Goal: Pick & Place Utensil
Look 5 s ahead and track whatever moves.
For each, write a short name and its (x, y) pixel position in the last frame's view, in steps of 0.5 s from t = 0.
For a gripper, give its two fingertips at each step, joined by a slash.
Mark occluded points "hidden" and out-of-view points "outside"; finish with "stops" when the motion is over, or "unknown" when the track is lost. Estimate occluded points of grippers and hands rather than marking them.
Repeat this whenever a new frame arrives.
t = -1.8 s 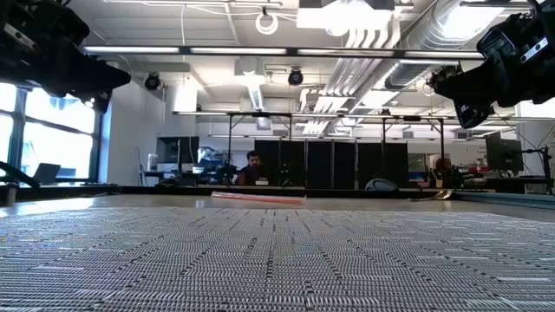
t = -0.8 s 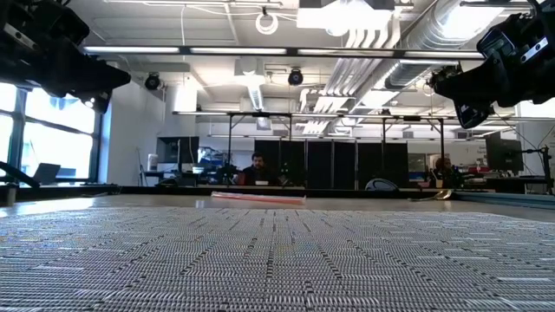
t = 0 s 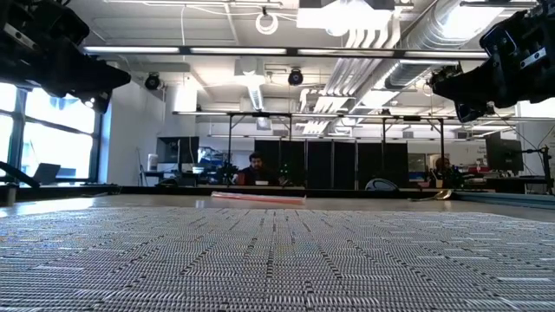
black bowl: hidden hidden hidden hidden hidden hidden hidden hidden hidden (430, 84) (375, 91)
robot's right gripper: (425, 107)/(424, 108) (424, 62)/(423, 63) (419, 42)/(418, 43) (427, 66)/(427, 68) outside outside outside outside outside (371, 92)/(371, 92) (354, 119)/(354, 119)

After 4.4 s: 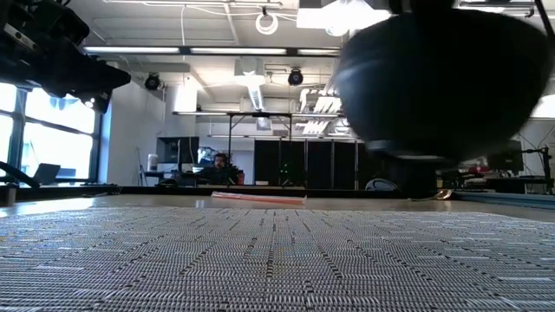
black bowl: (441, 83) (386, 90) (330, 96) (300, 125) (306, 162) stops
robot's left gripper: (128, 82)/(128, 81) (128, 81)/(128, 81) (128, 81)/(128, 81) (128, 81)/(128, 80) (128, 81)/(128, 81) (129, 79)/(128, 79) (116, 42)/(116, 41) outside outside outside outside
robot's right gripper: (405, 83)/(405, 83) (350, 123)/(350, 124) (378, 112)/(375, 112) (383, 131)/(381, 131) (388, 162)/(373, 159) (368, 42)/(336, 57) outside outside outside/(398, 15) (353, 10)/(355, 23) outside/(345, 10)

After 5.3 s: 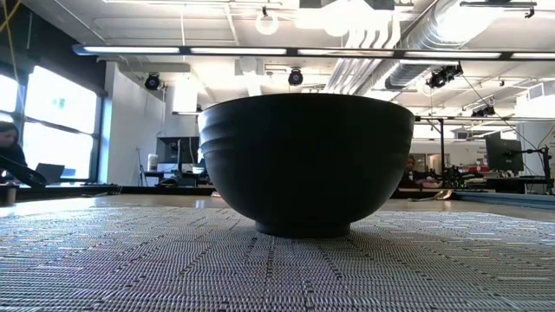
robot's right gripper: outside/(345, 10) outside/(344, 9) outside/(344, 8) outside/(344, 8) outside/(339, 1) outside/(339, 0) outside outside outside stops

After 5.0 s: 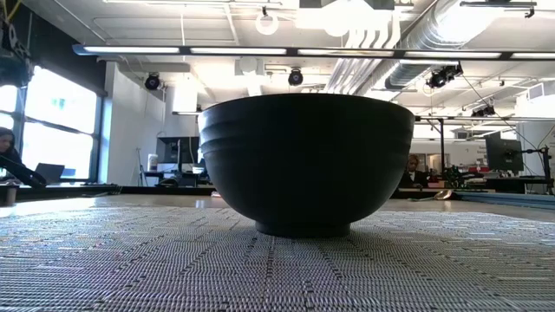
tall black cup: hidden hidden hidden hidden hidden hidden hidden hidden (110, 50) (203, 73) (244, 78)
robot's left gripper: outside outside outside outside outside outside outside outside (157, 21)/outside (217, 69)/(214, 43) (254, 78)/(254, 54)
robot's right gripper: outside outside outside outside outside outside outside outside outside/(338, 3) (348, 2)/(333, 44) (299, 58)/(300, 80)

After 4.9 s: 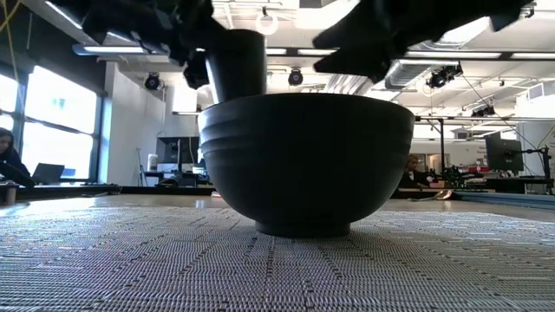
tall black cup: (238, 80) (269, 73) (290, 70) (295, 69) (314, 68) (388, 75) (441, 109) (444, 125) (444, 135) (444, 142) (451, 148)
robot's left gripper: (248, 77)/(248, 52) (276, 72)/(279, 49) (301, 68)/(305, 45) (301, 69)/(306, 38) (278, 48)/(273, 8) (251, 70)/(241, 32) (253, 76)/(257, 45) (267, 67)/(272, 35) (280, 59)/(282, 24) (280, 59)/(281, 22) (282, 66)/(276, 22)
robot's right gripper: (306, 61)/(307, 81) (289, 77)/(290, 98) (282, 86)/(285, 104) (281, 88)/(285, 102) (298, 85)/(303, 97) (373, 93)/(369, 107) (427, 130)/(412, 142) (427, 140)/(414, 150) (426, 157)/(413, 164) (425, 160)/(410, 168) (435, 173)/(412, 180)

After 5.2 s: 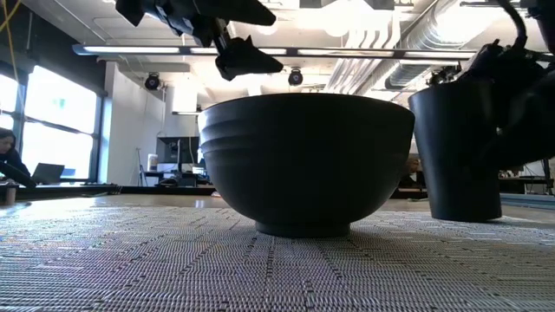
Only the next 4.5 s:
black bowl: (306, 161) (297, 160) (297, 160) (304, 159) (318, 157) (325, 155) (325, 155) (325, 155) (323, 157) (321, 158)
robot's left gripper: (280, 67)/(273, 24) (265, 60)/(241, 7) (222, 121)/(215, 102) (247, 140)/(253, 135) (245, 124)/(231, 93) (263, 69)/(264, 37) (307, 105)/(321, 74) (281, 138)/(295, 112) (233, 163)/(242, 139) (227, 159)/(234, 132)
robot's right gripper: (454, 194)/(424, 198) (504, 203)/(464, 201) (538, 152)/(498, 163) (529, 135)/(494, 152) (528, 148)/(497, 158) (458, 109)/(455, 112) (447, 108)/(445, 111) stops

